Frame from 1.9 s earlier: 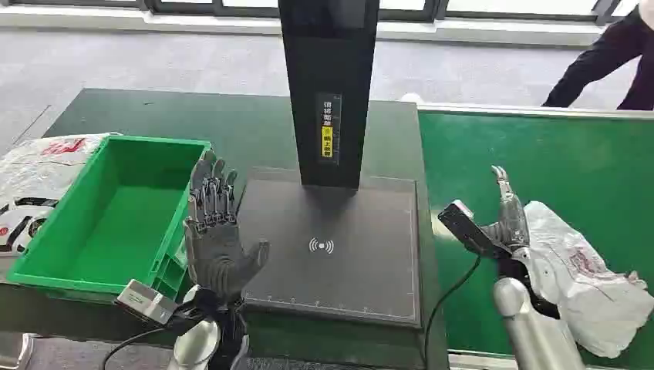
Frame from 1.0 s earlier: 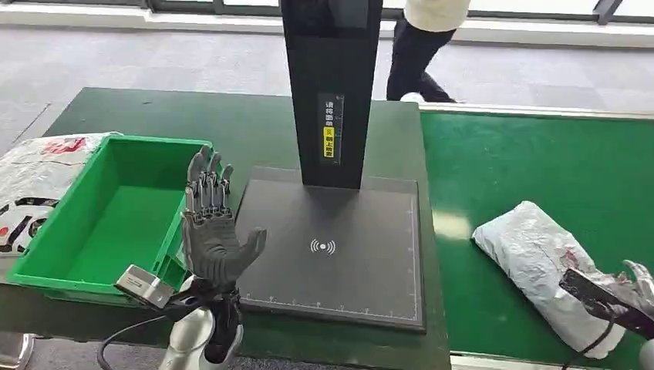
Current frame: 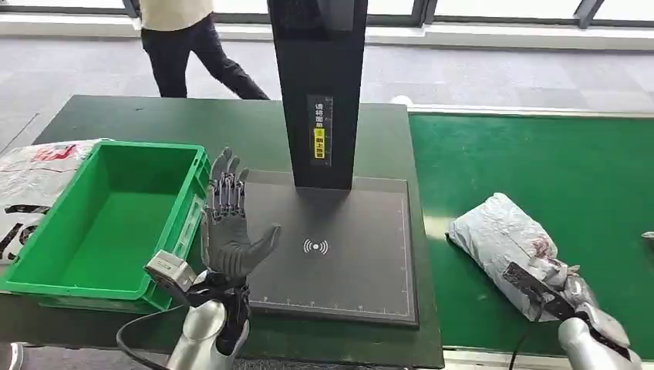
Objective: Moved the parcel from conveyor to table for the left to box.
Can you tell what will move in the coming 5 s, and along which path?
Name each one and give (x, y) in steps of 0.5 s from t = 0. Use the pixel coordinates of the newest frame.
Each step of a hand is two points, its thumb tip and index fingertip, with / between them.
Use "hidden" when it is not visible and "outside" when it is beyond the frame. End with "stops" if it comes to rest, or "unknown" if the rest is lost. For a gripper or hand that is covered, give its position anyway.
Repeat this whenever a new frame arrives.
small grey plastic parcel: (508, 254) (482, 247) (478, 235) (480, 214) (400, 209) (341, 213) (312, 220) (310, 231) (303, 246) (297, 257) (295, 256)
long grey parcel with dark red mark: (649, 237) (646, 241) (647, 244) (646, 247) (644, 251) (643, 255) (641, 258) (638, 261) (636, 264) (634, 267) (632, 271)
left robot hand: (277, 227)/(219, 157) (279, 228)/(221, 159) (275, 227)/(218, 159) (271, 225)/(210, 159) (273, 226)/(212, 160) (277, 228)/(218, 162) (281, 229)/(225, 165) (280, 228)/(230, 164) (268, 232)/(244, 164) (274, 242)/(277, 174) (306, 261)/(313, 196)
right robot hand: (532, 283)/(540, 259) (497, 275)/(505, 253) (492, 257)/(516, 240) (492, 230)/(529, 222) (422, 230)/(463, 216) (369, 228)/(405, 210) (341, 223)/(369, 205) (339, 252)/(368, 230) (334, 302)/(359, 247) (337, 344)/(356, 252) (351, 350)/(372, 246)

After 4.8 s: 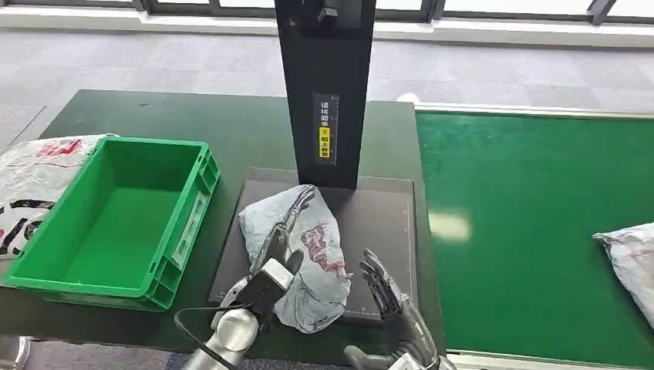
small grey plastic parcel: (296, 257) (294, 254) (292, 252) (288, 256) (284, 263) (273, 258) (245, 241) (216, 217) (186, 194) (143, 178) (124, 179)
long grey parcel with dark red mark: (633, 270) (631, 273) (629, 276) (627, 279) (624, 281) (620, 283) (616, 286) (613, 287) (609, 289) (605, 290) (600, 290)
left robot hand: (299, 252)/(310, 187) (316, 274)/(318, 210) (329, 291)/(325, 230) (322, 289)/(320, 248) (314, 289)/(312, 266) (296, 273)/(289, 252) (254, 236)/(234, 217) (214, 212)/(190, 195) (174, 187)/(146, 173) (130, 163)/(102, 150) (110, 157)/(87, 147)
right robot hand: (346, 351)/(367, 250) (358, 349)/(379, 239) (368, 347)/(389, 229) (370, 343)/(390, 226) (371, 341)/(392, 224) (375, 341)/(398, 224) (384, 341)/(408, 224) stops

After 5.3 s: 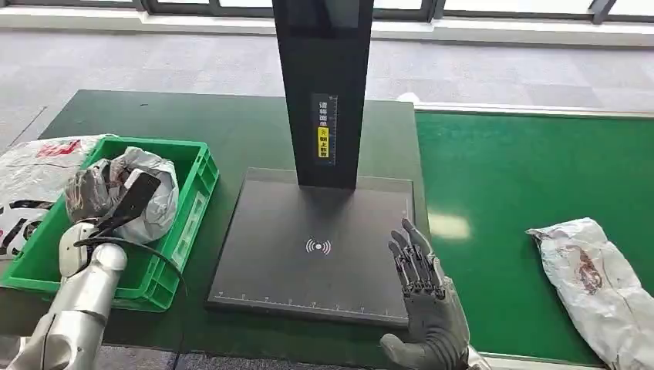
small grey plastic parcel: (135, 194) (149, 193) stops
long grey parcel with dark red mark: (597, 290) (592, 290) (587, 291) (581, 291) (575, 290) (567, 290) (560, 290) (546, 287) (521, 280) (507, 277) (504, 277)
left robot hand: (120, 170)/(105, 163) (122, 185)/(85, 140) (122, 196)/(82, 144) (63, 247)/(37, 188) (48, 264)/(58, 191) (65, 259)/(83, 185) (75, 257)/(93, 184) (83, 256)/(101, 185) (92, 254)/(110, 187) stops
right robot hand: (383, 339)/(405, 220) (374, 335)/(395, 221) (373, 334)/(393, 222) (396, 290)/(438, 216) (455, 232)/(503, 176) (556, 263)/(603, 224) (602, 305)/(650, 278) (571, 309)/(614, 284) (517, 286)/(553, 259) (506, 274)/(538, 246) (495, 282)/(517, 262)

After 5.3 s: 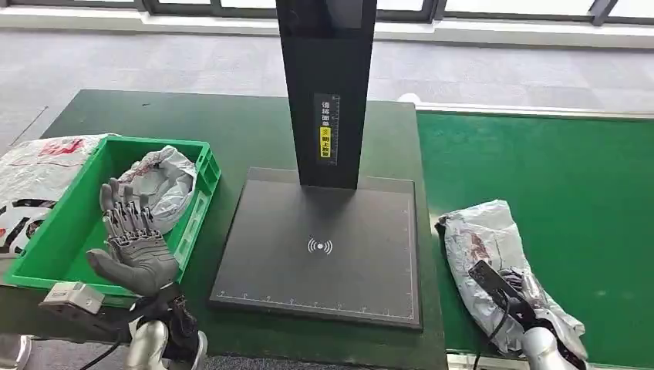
long grey parcel with dark red mark: (502, 277) (496, 277) (491, 276) (485, 276) (482, 277) (483, 282) (483, 294) (481, 300) (481, 294) (475, 250) (428, 205)
flat white parcel with red print: hidden hidden hidden hidden hidden (651, 236) (649, 240) (646, 242) (644, 245) (642, 248) (640, 251)
left robot hand: (88, 256)/(105, 186) (91, 255)/(108, 186) (93, 255)/(112, 186) (95, 254)/(113, 186) (95, 254)/(113, 186) (97, 254)/(115, 186) (99, 253)/(118, 187) (99, 253)/(119, 188) (99, 253)/(120, 188) (94, 254)/(115, 187) (94, 254)/(114, 187)
right robot hand: (488, 286)/(505, 271) (488, 285)/(508, 265) (488, 284)/(512, 258) (485, 277)/(514, 243) (473, 267)/(498, 230) (459, 281)/(482, 247) (463, 311)/(491, 279) (469, 314)/(486, 295) (468, 305)/(488, 284) (468, 261)/(493, 244) (430, 220)/(454, 202)

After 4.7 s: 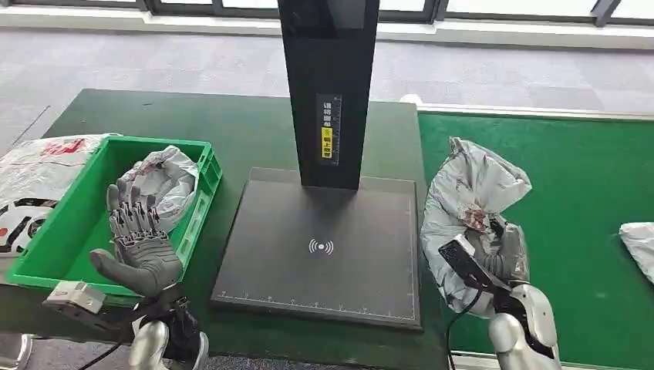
long grey parcel with dark red mark: (472, 224) (399, 193) (387, 192) (363, 191) (359, 192) (336, 208) (288, 246) (288, 246) (288, 246) (288, 246) (283, 244)
flat white parcel with red print: (641, 249) (639, 252) (637, 257) (634, 261) (632, 265) (629, 269) (626, 273) (623, 277) (621, 281) (617, 284) (612, 287)
left robot hand: (91, 254)/(112, 186) (96, 254)/(115, 187) (98, 253)/(118, 187) (108, 252)/(128, 189) (111, 252)/(132, 191) (120, 250)/(138, 191) (129, 245)/(145, 189) (133, 243)/(146, 187) (237, 240)/(223, 171) (305, 268)/(291, 204) (309, 275)/(300, 224)
right robot hand: (469, 235)/(495, 222) (404, 210)/(426, 189) (395, 216)/(414, 186) (369, 205)/(389, 183) (366, 204)/(384, 183) (341, 213)/(356, 183) (290, 236)/(301, 187) (293, 236)/(312, 185) (322, 252)/(362, 183) (358, 295)/(421, 208) (368, 304)/(438, 211)

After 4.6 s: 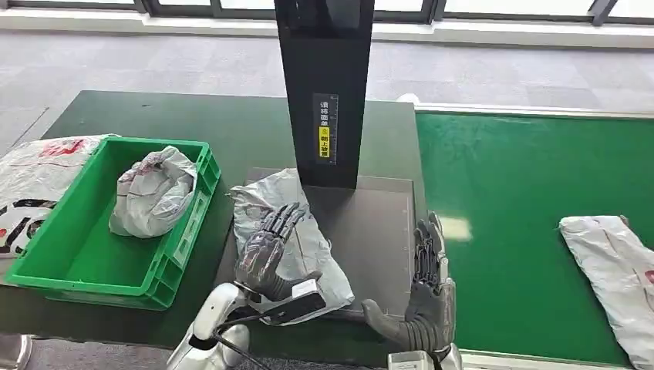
long grey parcel with dark red mark: (288, 246) (282, 244) (276, 241) (264, 243) (254, 235) (245, 219) (207, 177) (163, 162) (107, 154) (87, 161) (81, 174)
flat white parcel with red print: (616, 285) (612, 287) (607, 289) (602, 290) (598, 291) (594, 291) (588, 289) (583, 289) (578, 289) (573, 288) (567, 287)
left robot hand: (319, 274)/(305, 211) (307, 276)/(299, 227) (295, 278)/(294, 243) (282, 279)/(280, 258) (270, 262)/(266, 243) (257, 234)/(251, 215) (224, 222)/(221, 199) (186, 206)/(171, 186) (132, 176)/(111, 160) (117, 168)/(97, 153) (123, 179)/(104, 165)
right robot hand: (365, 304)/(433, 214) (369, 304)/(439, 210) (373, 304)/(444, 206) (377, 303)/(448, 205) (380, 305)/(454, 207) (382, 309)/(464, 210) (383, 309)/(460, 208) (381, 308)/(454, 207) (372, 311)/(440, 205) (360, 320)/(421, 210) (355, 316)/(415, 204)

